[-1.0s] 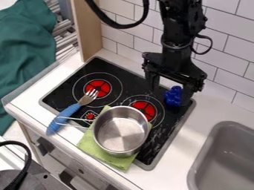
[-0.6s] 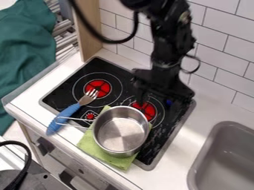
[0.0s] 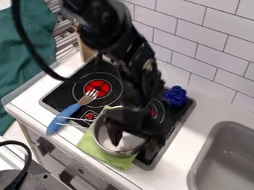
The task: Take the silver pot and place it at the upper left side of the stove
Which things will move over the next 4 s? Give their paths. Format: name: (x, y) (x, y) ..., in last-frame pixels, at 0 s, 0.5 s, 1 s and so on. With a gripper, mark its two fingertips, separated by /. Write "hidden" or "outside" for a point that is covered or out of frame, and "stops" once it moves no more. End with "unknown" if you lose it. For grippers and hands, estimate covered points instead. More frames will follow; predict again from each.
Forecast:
silver pot with wire handle: (120, 131) (121, 132) (112, 134) (112, 116) (116, 92) (120, 69) (116, 70) stops
black robot gripper: (115, 146)/(148, 160) (124, 151)/(147, 163) (127, 149)/(139, 157) (130, 129)/(137, 134) (131, 103)/(137, 109) (131, 80)/(136, 85) (127, 85)/(131, 92) (121, 77)/(131, 91) (117, 65)/(136, 79)

